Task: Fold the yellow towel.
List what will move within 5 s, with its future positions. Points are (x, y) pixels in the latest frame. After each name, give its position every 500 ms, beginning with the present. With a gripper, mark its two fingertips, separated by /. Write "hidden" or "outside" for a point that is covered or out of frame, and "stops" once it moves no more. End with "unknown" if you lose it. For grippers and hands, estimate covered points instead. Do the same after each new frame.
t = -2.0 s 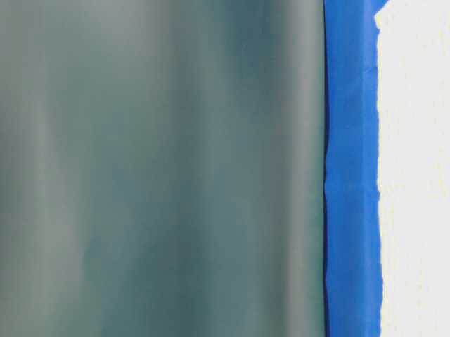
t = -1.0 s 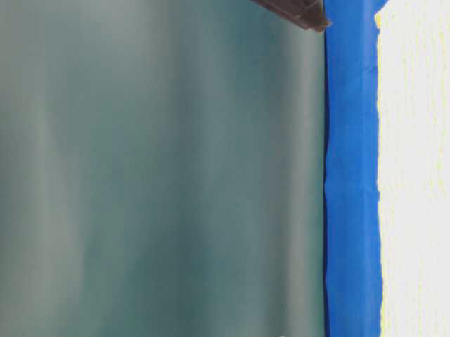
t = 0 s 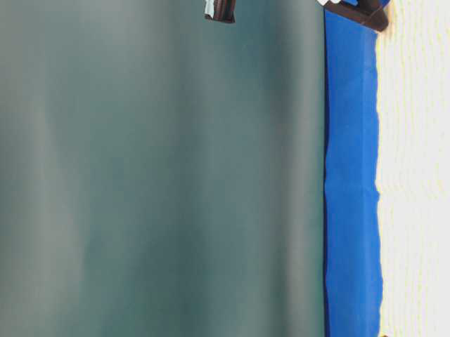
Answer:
yellow checked towel: (416, 170) (413, 170) (406, 170) (412, 160) (422, 147) (432, 134) (439, 140) (443, 154) (444, 160) stops
right gripper: (384, 30)/(387, 25) (379, 29)/(383, 25) (346, 31)/(351, 25) outside outside outside outside outside outside outside outside
left gripper: (384, 336)/(387, 336) (383, 328)/(389, 333) (346, 334)/(350, 336) outside outside outside outside outside outside outside outside

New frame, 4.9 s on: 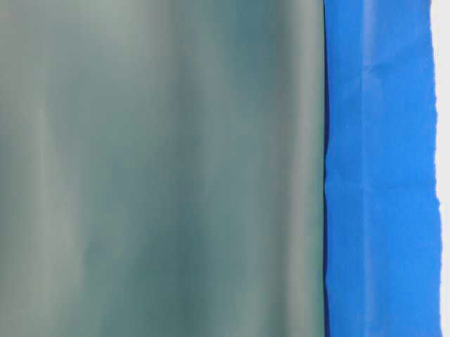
yellow checked towel: (444, 160) (443, 160) (439, 147) (397, 161) (377, 178) (367, 194) (366, 141) (360, 64) (368, 67) (380, 98) (392, 135)
right gripper: outside outside outside outside outside (259, 93)/(264, 88) (246, 111)/(252, 106) (258, 113)/(263, 108) (260, 122)/(265, 117) (270, 140)/(275, 135) (288, 162)/(293, 156)
left gripper: outside outside outside outside outside (323, 276)/(338, 285) (326, 133)/(343, 142) (302, 19)/(319, 21) (341, 0)/(359, 7) (383, 39)/(397, 49) (417, 103)/(424, 114)

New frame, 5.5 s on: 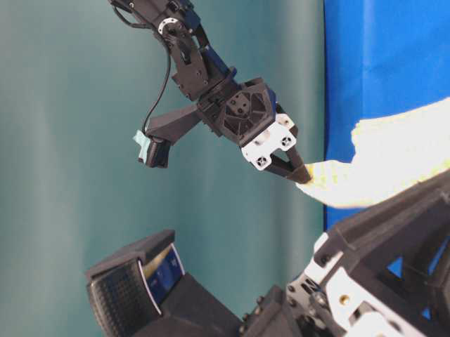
yellow checked towel: (404, 172) (405, 176) (407, 181) (408, 185) (408, 185) (408, 185) (406, 186) (397, 188) (390, 190) (388, 190) (395, 189)
right gripper: (306, 183)/(311, 178) (295, 165)/(301, 160) (284, 147)/(292, 143) (274, 129)/(282, 126) (304, 135)/(311, 130) (334, 141)/(339, 135) (356, 146)/(360, 139) (340, 147)/(344, 142) (324, 149)/(328, 144) (314, 152)/(319, 147) (333, 150)/(340, 145)
left gripper: (449, 167)/(449, 179) (400, 189)/(404, 199) (349, 210)/(357, 219) (299, 231)/(311, 239) (321, 225)/(331, 232) (344, 219)/(351, 224) (359, 214)/(364, 219) (341, 219)/(347, 223) (327, 222)/(333, 226) (329, 222)/(336, 226) (346, 228)/(356, 234)

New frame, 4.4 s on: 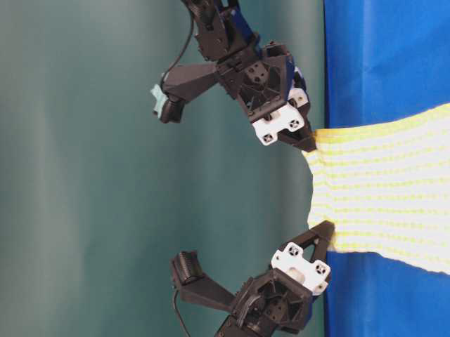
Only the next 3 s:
yellow checked towel: (387, 190) (392, 190) (406, 188) (419, 188) (431, 188) stops
right gripper: (311, 152)/(316, 147) (327, 153)/(333, 148) (363, 135)/(370, 129) (400, 127)/(406, 121) (437, 119)/(441, 113) (395, 108)/(409, 94) (332, 95)/(358, 73)
left gripper: (328, 220)/(334, 225) (337, 227)/(347, 233) (384, 231)/(398, 239) (414, 251)/(421, 260) (444, 271)/(445, 280) (414, 280)/(419, 291) (368, 287)/(379, 298)

